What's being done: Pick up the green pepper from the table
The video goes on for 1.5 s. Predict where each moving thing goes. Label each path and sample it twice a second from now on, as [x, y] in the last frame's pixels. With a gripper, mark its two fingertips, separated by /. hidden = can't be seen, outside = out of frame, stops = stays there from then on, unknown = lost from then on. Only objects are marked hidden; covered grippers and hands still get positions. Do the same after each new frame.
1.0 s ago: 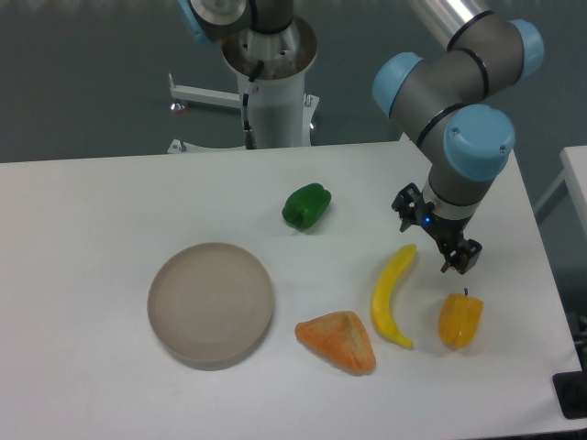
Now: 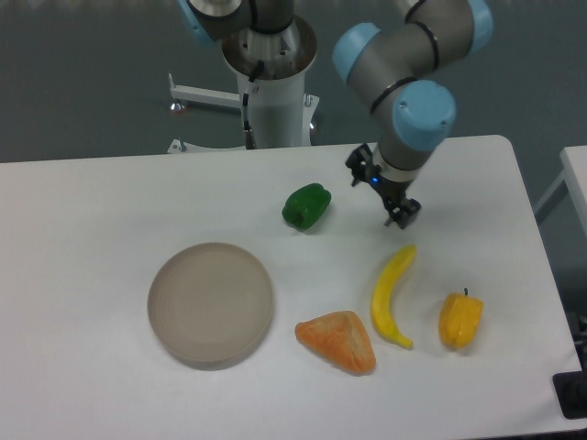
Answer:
robot gripper: [354, 183]/[388, 223] [321, 172]/[353, 211] [295, 179]/[327, 215] [299, 190]/[327, 220]

